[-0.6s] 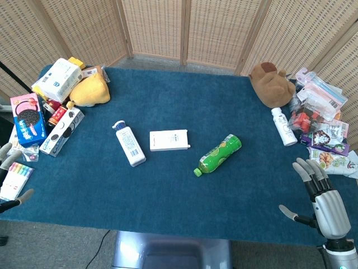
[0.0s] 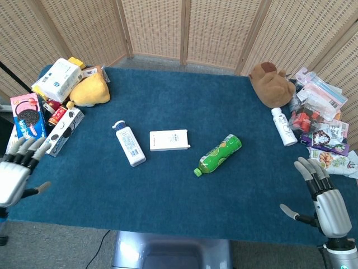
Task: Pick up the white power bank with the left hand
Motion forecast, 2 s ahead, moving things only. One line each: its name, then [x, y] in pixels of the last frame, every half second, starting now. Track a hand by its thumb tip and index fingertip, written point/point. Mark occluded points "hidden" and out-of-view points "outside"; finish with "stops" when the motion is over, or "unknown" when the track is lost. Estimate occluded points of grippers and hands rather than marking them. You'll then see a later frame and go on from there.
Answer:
white bottle with blue cap: [130, 145] [130, 145] [130, 146] [131, 149] [133, 137]
left robot hand: [50, 183]/[50, 145] [89, 163]/[106, 134] [110, 154]/[131, 134] [119, 150]/[138, 139] [121, 140]/[138, 124]
right robot hand: [281, 205]/[295, 163] [287, 201]/[305, 158] [294, 197]/[316, 154] [299, 196]/[324, 153] [298, 198]/[323, 153]

